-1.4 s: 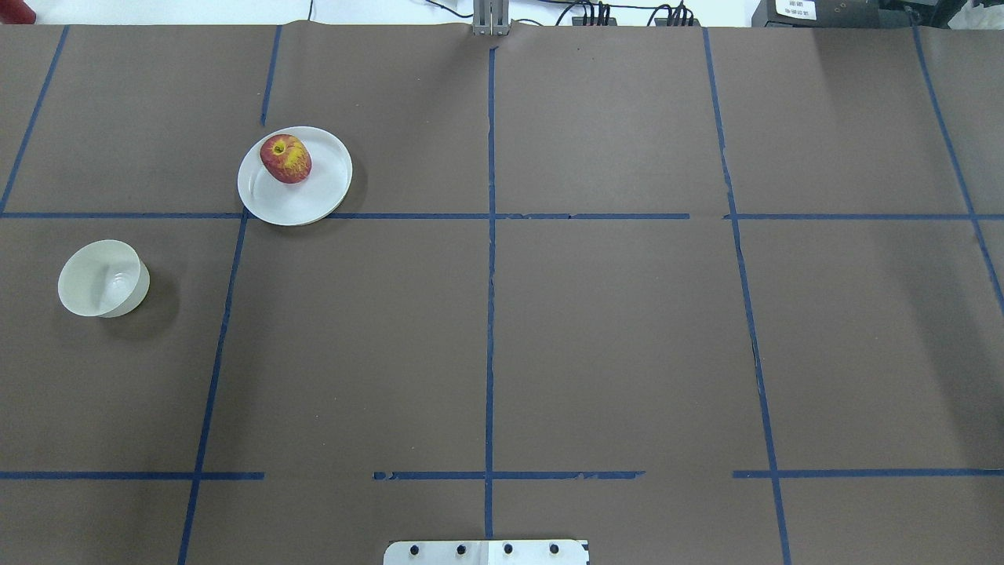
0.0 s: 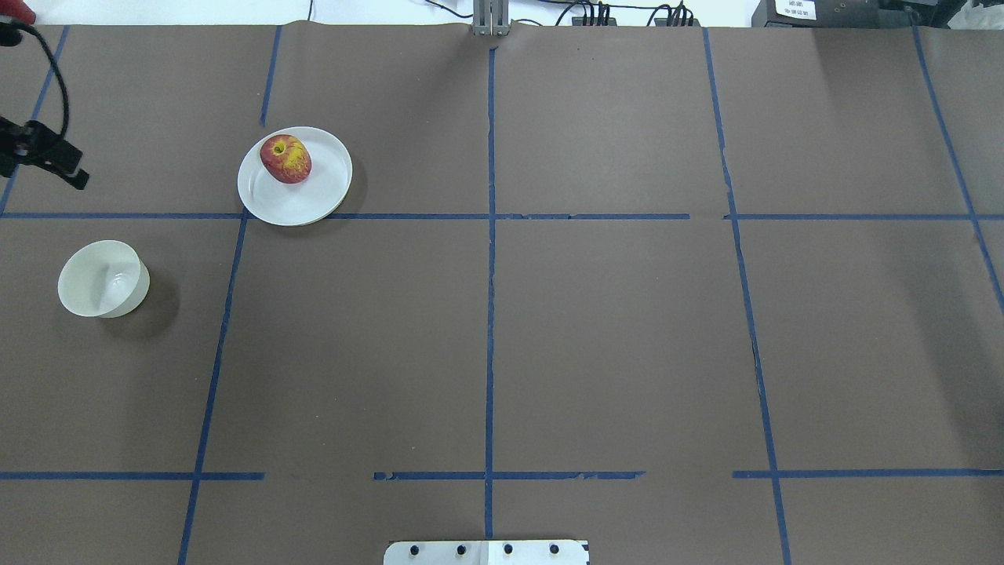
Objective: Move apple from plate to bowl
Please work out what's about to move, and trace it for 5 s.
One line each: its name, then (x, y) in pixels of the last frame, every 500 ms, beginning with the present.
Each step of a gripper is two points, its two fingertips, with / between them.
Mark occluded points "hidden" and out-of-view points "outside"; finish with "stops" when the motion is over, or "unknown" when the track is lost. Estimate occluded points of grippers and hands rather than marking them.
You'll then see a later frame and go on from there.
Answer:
red and yellow apple: (286, 159) (286, 159) (286, 159) (286, 159) (286, 159) (286, 159) (281, 151) (197, 152) (114, 214) (93, 253) (94, 270)
robot's left gripper: (15, 170)/(81, 181) (169, 150)/(233, 148) (240, 131)/(296, 124) (253, 144)/(306, 138) (259, 159)/(312, 154) (260, 168)/(313, 164) (264, 160)/(303, 156) (188, 150)/(232, 144) (79, 228)/(127, 223) (71, 267)/(118, 263) (72, 276)/(119, 273)

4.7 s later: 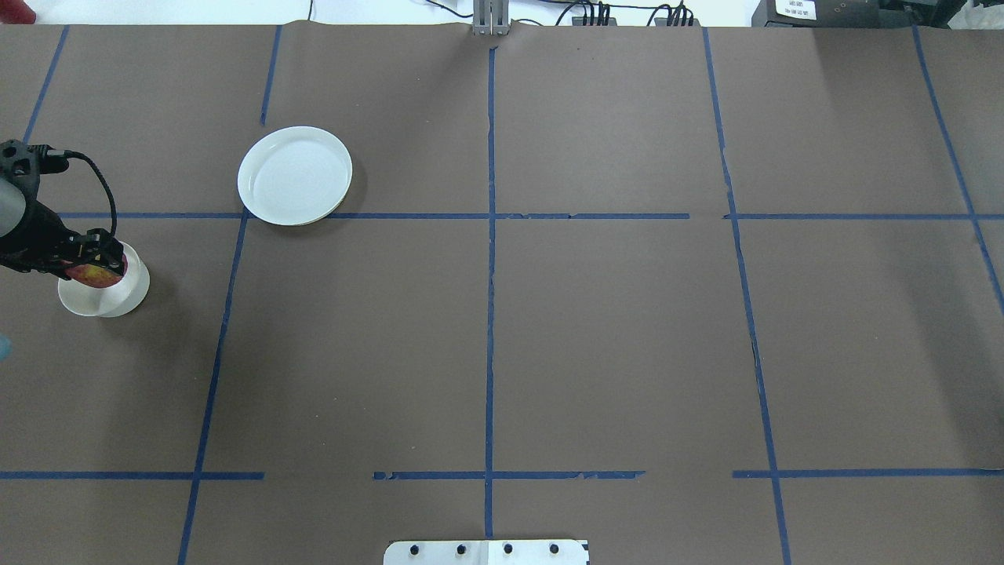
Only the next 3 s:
robot's left gripper: (73, 273)/(119, 270) (71, 276)/(118, 275) (62, 265)/(123, 268) (21, 209)/(84, 218) outside outside outside

